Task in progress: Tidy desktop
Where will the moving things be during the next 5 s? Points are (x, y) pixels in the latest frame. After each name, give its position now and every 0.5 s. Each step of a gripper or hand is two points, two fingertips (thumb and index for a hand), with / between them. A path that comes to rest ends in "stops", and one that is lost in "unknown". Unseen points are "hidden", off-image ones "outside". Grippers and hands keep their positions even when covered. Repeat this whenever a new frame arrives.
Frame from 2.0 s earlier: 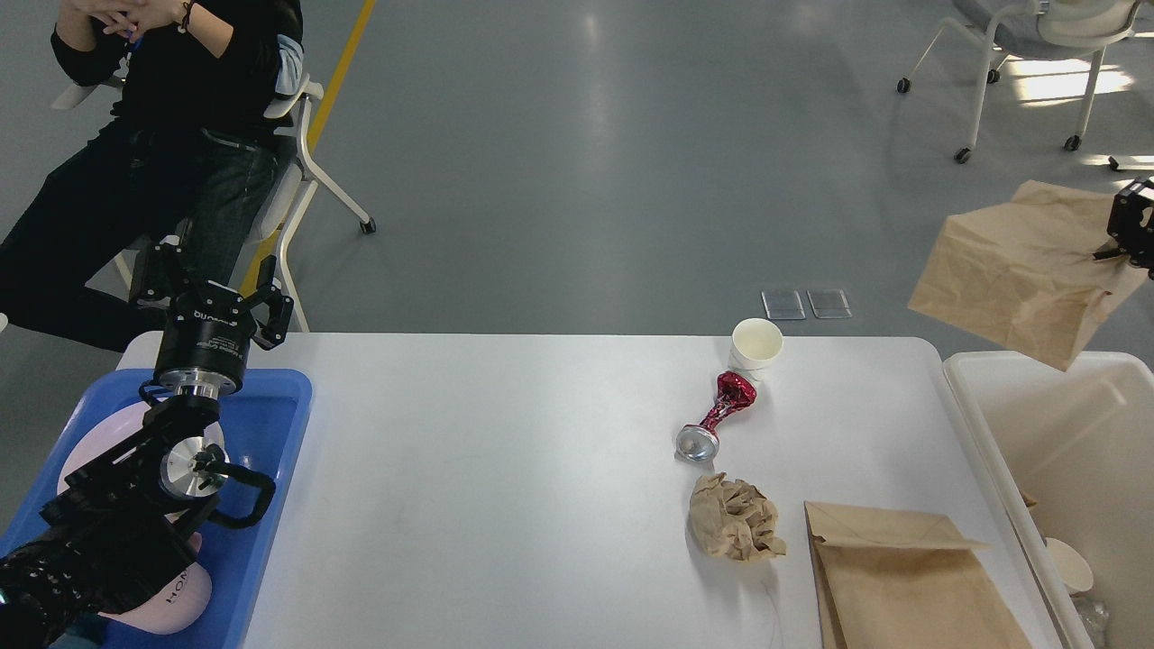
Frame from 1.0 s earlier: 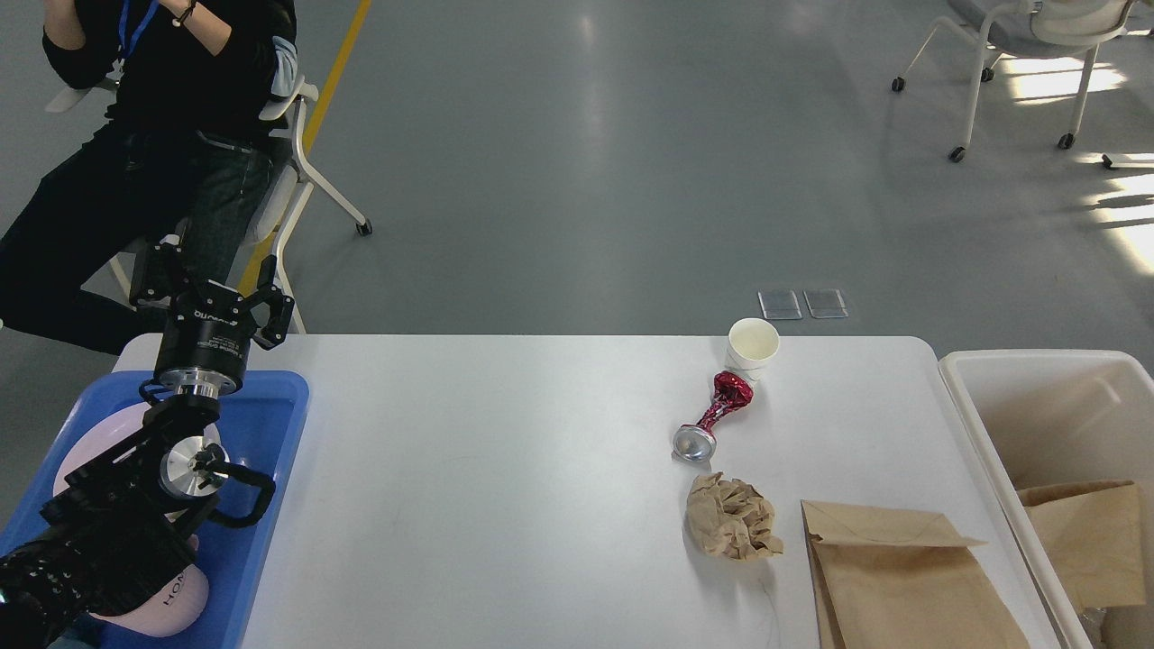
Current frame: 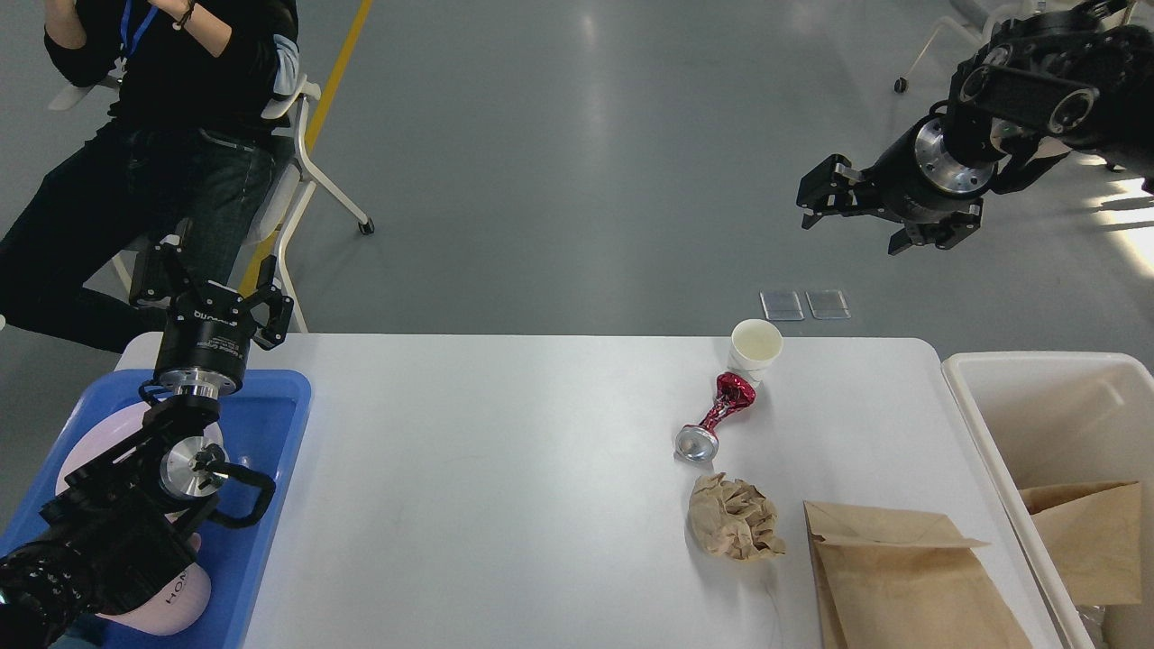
hand on the left: outside outside (96, 3)/(113, 19) (92, 3)/(108, 9) (110, 6)/(132, 26) (88, 2)/(105, 8) (82, 0)/(98, 4) (79, 0)/(96, 2) outside outside outside
hand on the right: (115, 0)/(101, 4) (119, 0)/(103, 4) (123, 6)/(110, 29) (119, 1)/(103, 13) (129, 5)/(123, 24) (124, 3)/(113, 15) stops
robot's right gripper: (806, 218)/(884, 242) (770, 241)/(857, 258) (759, 287)/(837, 310) (752, 288)/(826, 313) (757, 309)/(828, 336) (770, 321)/(834, 352) (781, 327)/(836, 364) (787, 338)/(836, 376) (766, 333)/(811, 373) (775, 343)/(802, 368) (764, 348)/(786, 368)

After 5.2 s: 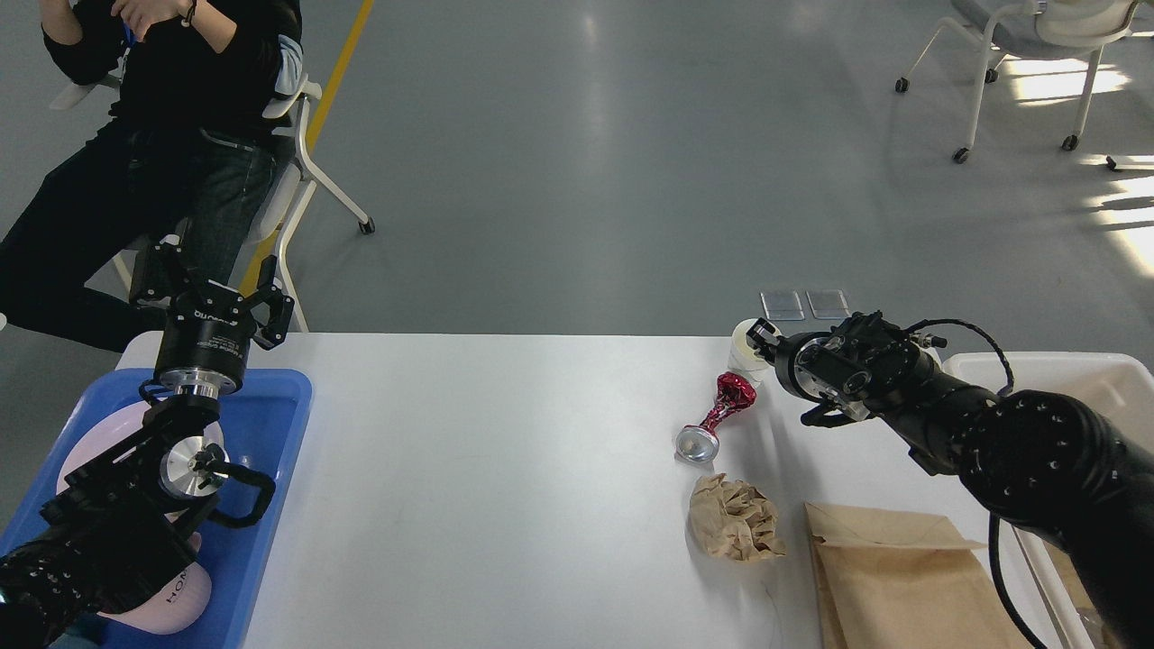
white paper cup: (754, 348) (755, 334) (758, 314) (798, 279) (919, 302) (1053, 344) (1086, 468) (1094, 589) hidden hidden hidden
robot's right gripper: (765, 352)/(781, 366) (770, 366)/(770, 366) (767, 338)/(767, 338) (804, 239)/(804, 239) (897, 200)/(897, 200) (1095, 363)/(1095, 363) outside (1041, 344)/(1082, 410) (815, 261)/(876, 310) (713, 287)/(794, 307) (701, 379)/(766, 405)

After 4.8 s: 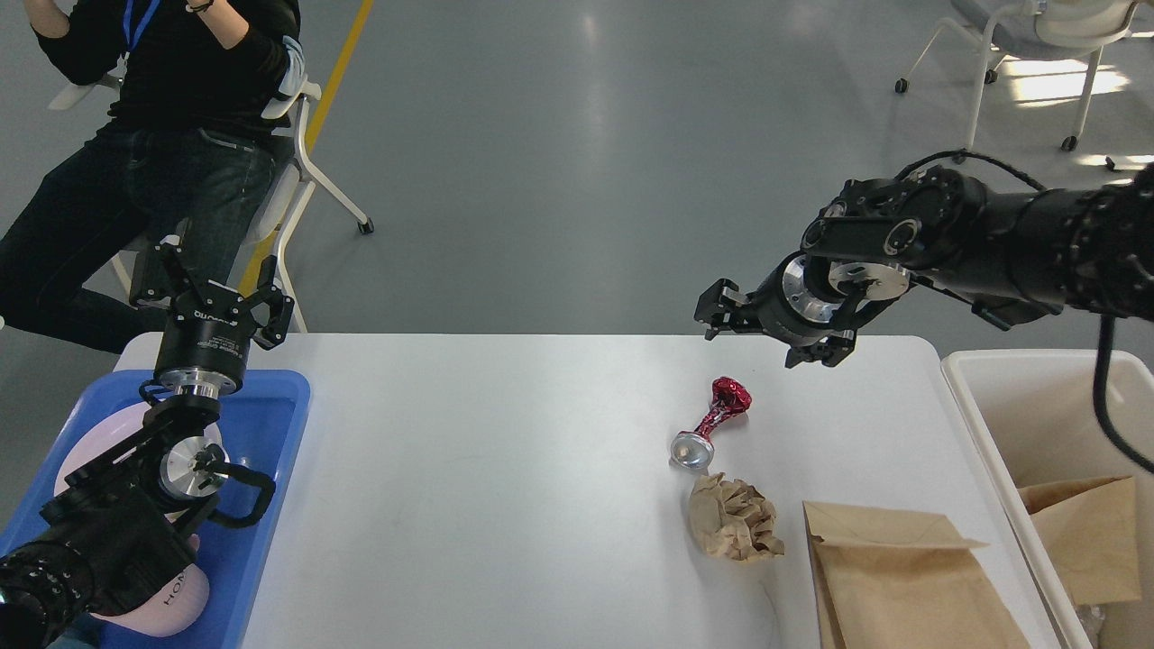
crushed red can: (710, 424) (710, 424) (710, 424) (710, 424) (721, 429) (732, 438) (761, 397) (823, 282) (930, 253) (1096, 396) (1044, 485)
hand on the left: outside outside outside outside outside outside (79, 2)/(97, 7) (101, 5)/(123, 17) (113, 7)/(136, 25) (99, 4)/(119, 19) (97, 4)/(117, 13)
robot's right gripper: (708, 337)/(779, 362) (704, 383)/(767, 411) (695, 406)/(755, 435) (697, 413)/(746, 436) (712, 430)/(749, 448) (735, 445)/(735, 445) (756, 410)/(756, 410) (824, 268)/(824, 268) (892, 222)/(892, 222) (1098, 363)/(1133, 398) (1115, 399)/outside

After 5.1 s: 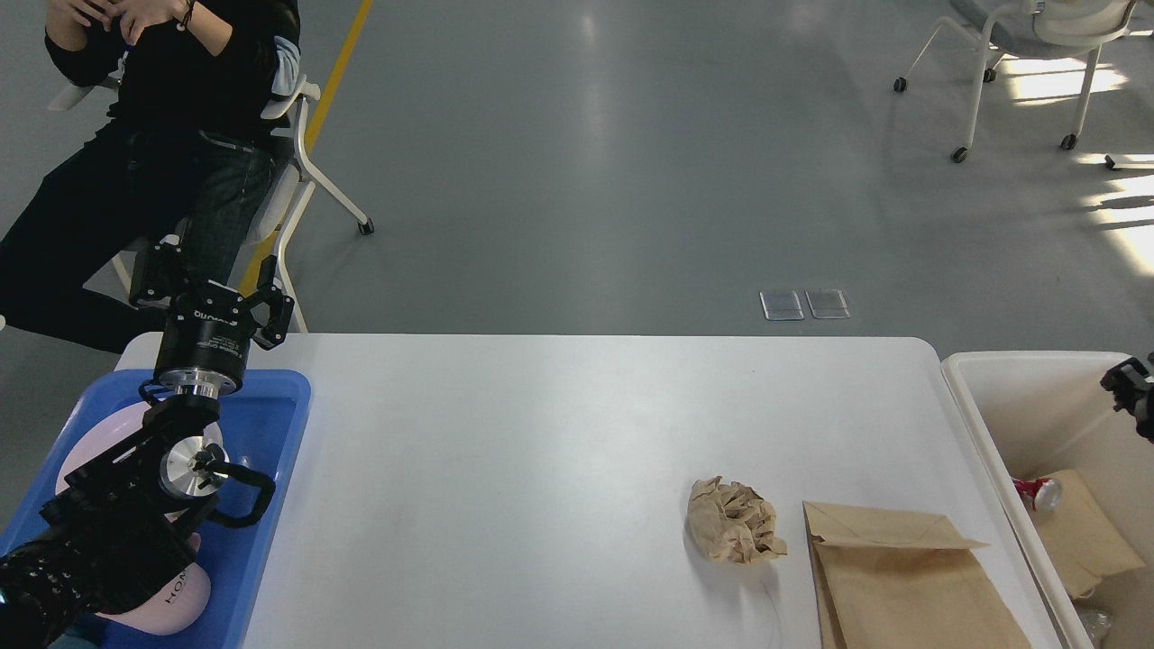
brown paper bag: (911, 586) (911, 586) (911, 586) (911, 586) (911, 586) (910, 585) (910, 550) (922, 344) (990, 257) (1109, 344) (1098, 487)
hand on the left: (97, 4)/(117, 13) (76, 5)/(90, 4) outside outside outside outside outside outside outside (115, 28)/(127, 10) (108, 18)/(120, 6)
hand on the right: (123, 2)/(108, 16) (116, 1)/(97, 14) (110, 0)/(88, 10) (108, 2)/(85, 16) (111, 2)/(91, 19) (108, 2)/(96, 23) (106, 5)/(96, 28) (115, 4)/(100, 23) (122, 6)/(105, 14) (115, 37)/(111, 9) (110, 29)/(107, 5)
robot's right gripper: (1088, 395)/(1151, 459) (953, 362)/(1034, 411) (894, 357)/(989, 396) (866, 479)/(934, 537) (889, 502)/(936, 570) (926, 524)/(926, 524) (938, 477)/(938, 477) (971, 306)/(971, 306) (1035, 154)/(1035, 154) outside outside

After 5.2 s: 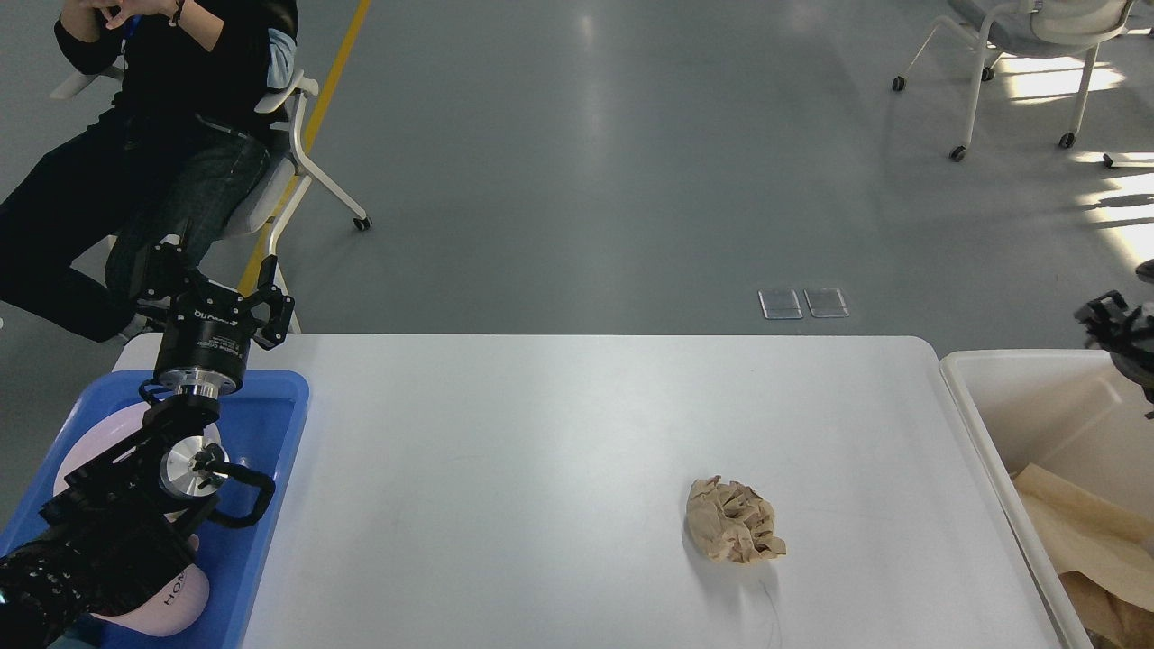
crumpled brown paper ball: (734, 523) (734, 523) (734, 523) (734, 523) (734, 523) (735, 520) (746, 496) (783, 417) (958, 321) (1103, 316) (1107, 430)
hand on the right: (108, 25)/(105, 4) (139, 11)/(135, 0) outside outside outside outside outside outside outside outside outside
robot's right gripper: (1111, 348)/outside (897, 280)/(972, 325) (776, 330)/(867, 353) (738, 463)/(818, 489) (695, 509)/(773, 523) (695, 521)/(767, 531) (739, 510)/(739, 510) (772, 416)/(772, 416) (896, 225)/(896, 225) (1101, 325)/(1146, 358) outside

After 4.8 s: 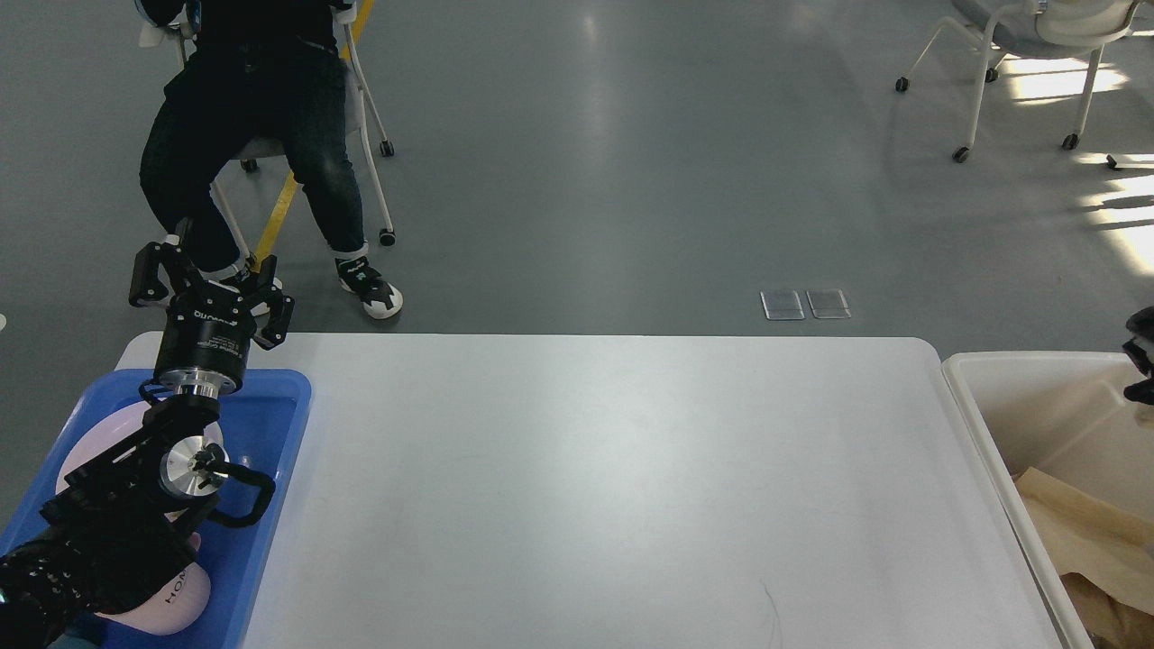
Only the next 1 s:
crumpled brown paper ball: (1152, 400) (1028, 481) hidden
robot's right gripper: outside outside (1033, 294)/(1036, 366)

